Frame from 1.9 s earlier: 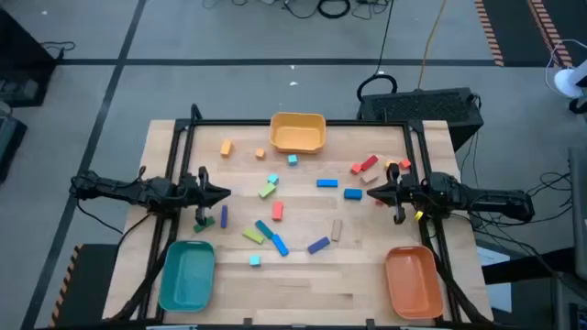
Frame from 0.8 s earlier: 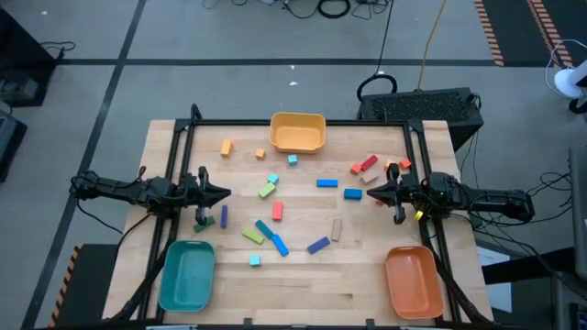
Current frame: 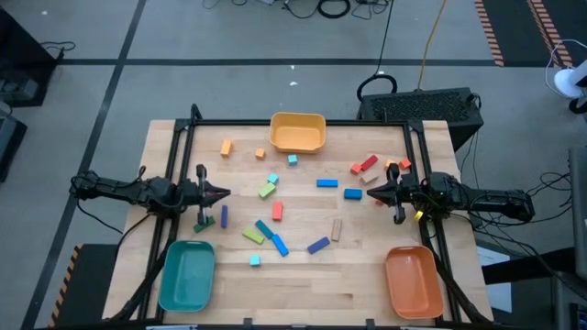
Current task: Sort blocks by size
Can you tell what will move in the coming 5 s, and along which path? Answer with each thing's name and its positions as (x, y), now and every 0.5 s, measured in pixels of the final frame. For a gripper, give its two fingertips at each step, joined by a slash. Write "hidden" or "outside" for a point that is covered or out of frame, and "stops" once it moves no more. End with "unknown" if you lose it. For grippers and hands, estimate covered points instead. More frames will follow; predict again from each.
robot's left gripper: (231, 192)/(231, 194) (229, 183)/(230, 185) (228, 180)/(228, 182) (225, 170)/(228, 178) (223, 163)/(228, 173) (225, 165)/(229, 175) (223, 163)/(228, 172) (226, 166)/(231, 176) (222, 159)/(228, 168) stops
robot's right gripper: (366, 193)/(366, 193) (367, 178)/(367, 176) (363, 173)/(366, 165) (361, 160)/(366, 153) (369, 145)/(377, 139) (367, 156)/(374, 149) (371, 148)/(378, 141) (386, 149)/(392, 142) (398, 164)/(405, 158) (396, 164)/(408, 154) (389, 164)/(401, 156)

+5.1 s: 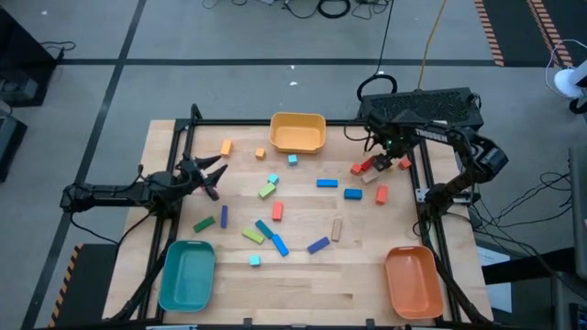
small orange cube: (390, 165) (390, 165) (390, 165) (391, 166) hidden hidden hidden (310, 131) hidden hidden hidden
robot's right gripper: (388, 165)/(400, 156) (387, 173)/(396, 162) (385, 174)/(393, 164) (388, 172)/(394, 166) (389, 171)/(394, 167) (382, 160)/(386, 156) (348, 144)/(353, 139) (320, 132)/(324, 128) (297, 132)/(301, 127) (296, 139)/(300, 134) (299, 139)/(303, 134)

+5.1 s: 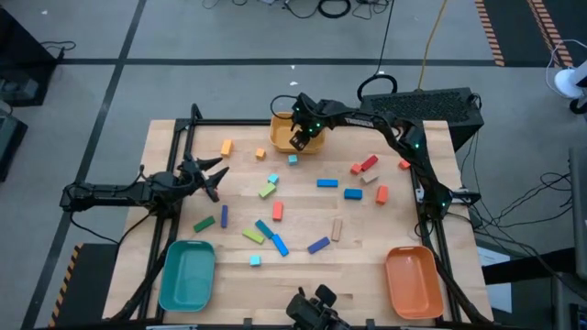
robot's right gripper: (298, 139)/(303, 133) (299, 138)/(306, 130) (320, 142)/(326, 132) (357, 151)/(362, 140) (375, 165)/(380, 155) (394, 160)/(403, 150) (398, 159)/(408, 151) (398, 167)/(407, 160) (395, 165)/(405, 159) (397, 171)/(407, 165) (391, 168)/(401, 161)

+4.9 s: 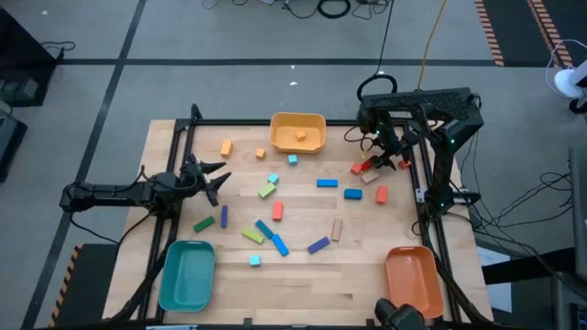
small red cube: (405, 164) (398, 160) (396, 159) (396, 159) (395, 159) (389, 159) (384, 157) (379, 150) hidden hidden hidden
robot's right gripper: (395, 171)/(405, 164) (374, 157)/(383, 149) (389, 162)/(399, 155) (393, 165)/(404, 159) (392, 162)/(402, 156) (383, 163)/(392, 159) (384, 163)/(389, 161) (381, 154)/(387, 152) (355, 145)/(360, 143) (318, 135)/(322, 132) (294, 131)/(298, 128)

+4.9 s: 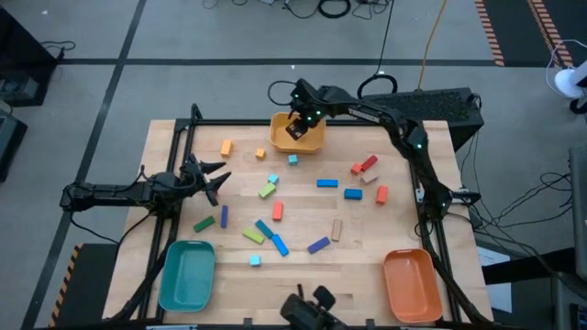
robot's left gripper: (226, 164)/(231, 173) (226, 164)/(231, 173) (225, 163)/(231, 172) (210, 150)/(218, 155) (213, 146)/(221, 150) (231, 144)/(239, 151) (242, 138)/(252, 149) (249, 139)/(261, 149) (251, 147)/(264, 156) (251, 148)/(264, 157) (259, 151)/(266, 156)
robot's right gripper: (296, 130)/(300, 127) (291, 134)/(295, 130) (291, 134)/(297, 128) (283, 140)/(287, 132) (284, 145)/(287, 136) (289, 149)/(292, 140) (300, 145)/(303, 135) (318, 157)/(322, 148) (319, 162)/(322, 153) (318, 160)/(322, 152) (316, 167)/(318, 161)

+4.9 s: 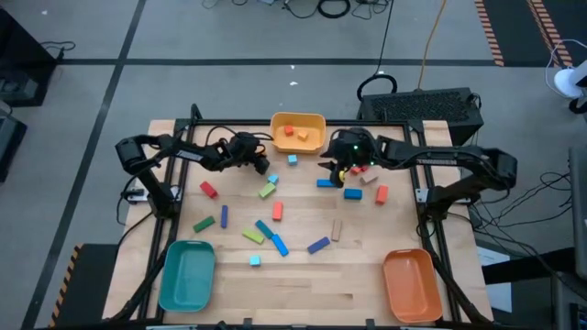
small orange cube: hidden hidden hidden hidden (285, 182) (286, 183) (287, 178) (292, 160) (299, 140) (294, 131) (295, 132)
robot's left gripper: (258, 150)/(266, 156) (265, 156)/(269, 161) (275, 164)/(277, 168) (280, 177)/(281, 181) (288, 181)/(288, 186) (288, 180)/(288, 186) (289, 173)/(290, 179) (286, 164)/(287, 173) (282, 147)/(286, 160) (271, 143)/(279, 156) (267, 148)/(275, 160)
robot's right gripper: (318, 165)/(320, 158) (305, 172)/(306, 166) (293, 180)/(292, 173) (290, 185)/(289, 172) (285, 187)/(283, 174) (284, 189)/(282, 181) (285, 179)/(285, 172) (286, 175)/(286, 168) (294, 145)/(297, 139) (292, 135)/(296, 130) (293, 136)/(298, 130)

